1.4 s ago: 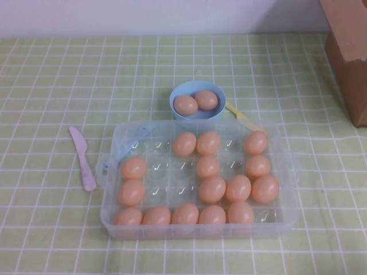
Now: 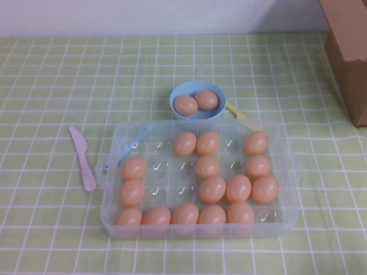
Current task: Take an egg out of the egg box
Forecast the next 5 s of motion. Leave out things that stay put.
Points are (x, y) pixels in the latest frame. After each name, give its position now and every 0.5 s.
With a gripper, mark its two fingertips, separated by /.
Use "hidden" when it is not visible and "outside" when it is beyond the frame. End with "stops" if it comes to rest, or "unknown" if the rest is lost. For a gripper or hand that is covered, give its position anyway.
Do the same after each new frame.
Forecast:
brown egg: (131, 192) (131, 192) (131, 192) (131, 192) (131, 192) (130, 191) (158, 121) (192, 82) (206, 95) (204, 109) (203, 115)
robot's left gripper: outside (18, 231)/(18, 231) (101, 200)/(101, 200) (133, 179)/(140, 184) (120, 176)/(142, 189) (128, 188)/(144, 198) (152, 122)/(169, 132) (196, 66)/(213, 74) (198, 87)/(218, 97) (194, 63)/(210, 71) (143, 96)/(144, 96)

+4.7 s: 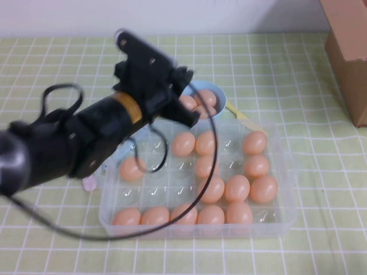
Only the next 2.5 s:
robot's left gripper: (185, 75)/(187, 76) (114, 104)/(114, 104) (56, 152)/(57, 152) (32, 189)/(32, 189) outside outside

